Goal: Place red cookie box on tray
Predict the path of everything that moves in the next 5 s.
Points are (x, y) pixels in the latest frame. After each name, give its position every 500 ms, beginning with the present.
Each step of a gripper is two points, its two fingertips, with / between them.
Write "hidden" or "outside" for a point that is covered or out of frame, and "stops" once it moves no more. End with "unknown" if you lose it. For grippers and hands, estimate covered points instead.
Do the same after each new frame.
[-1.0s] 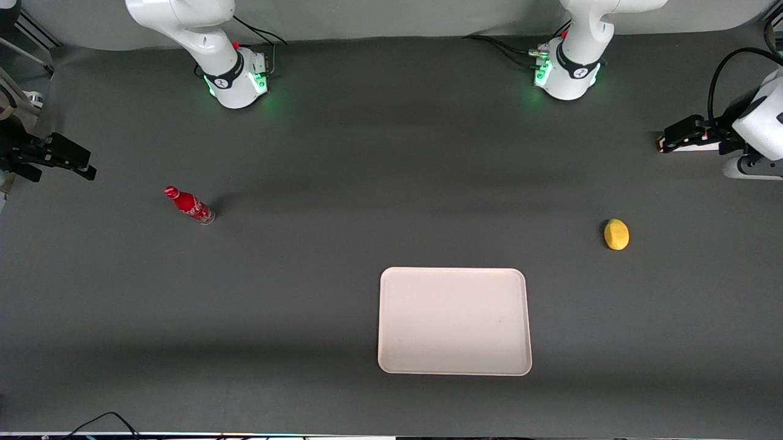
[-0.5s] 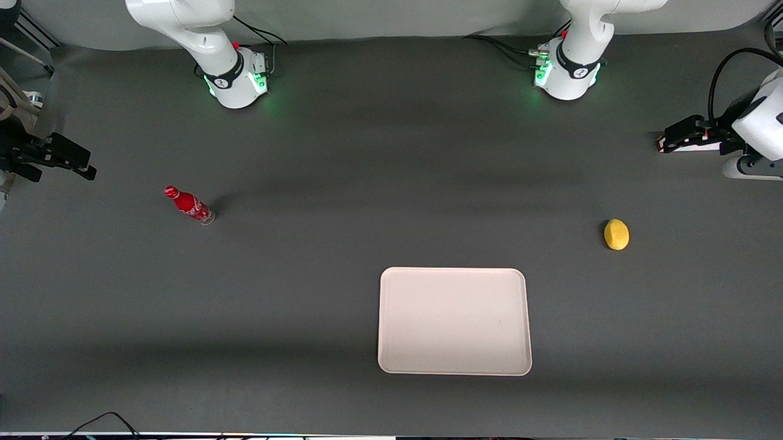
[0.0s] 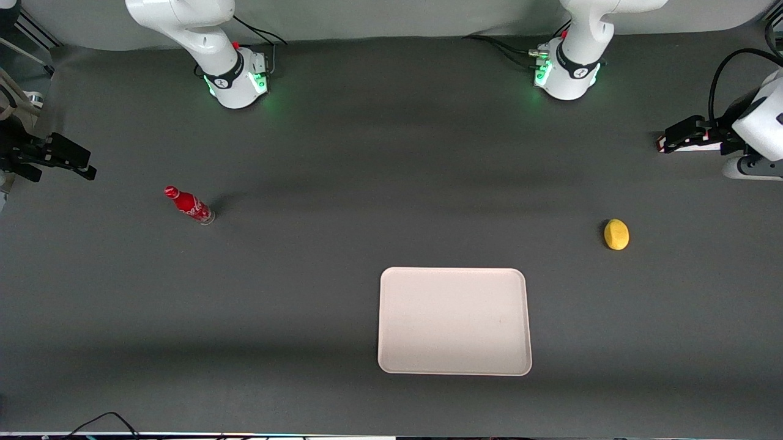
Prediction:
red cookie box: (711, 137) (711, 137) (711, 137) (711, 137) (711, 137) (711, 137) (711, 137) (705, 141) (741, 143) (772, 158) (705, 180)
gripper: (666, 149)/(719, 150) (671, 144)/(724, 146) (777, 100)/outside outside (737, 109)/(756, 138) (717, 122)/(735, 149) (712, 121)/(728, 148) (704, 131)/(711, 141) (739, 137)/(741, 139) outside (717, 181)/(721, 182)

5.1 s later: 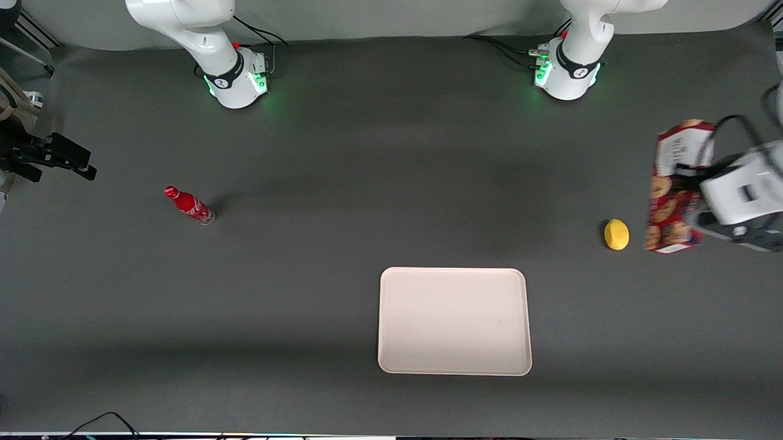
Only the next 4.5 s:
red cookie box: (679, 186) (561, 249) (525, 291) (517, 309) (520, 317) stops
gripper: (673, 187)/(677, 188) (557, 248)/(560, 248) (524, 292)/(526, 292) (513, 313)/(516, 313) (516, 314)/(525, 314) (511, 310)/(546, 311) (569, 267)/(613, 265) (648, 181)/(700, 180) (650, 160)/(700, 160) unknown

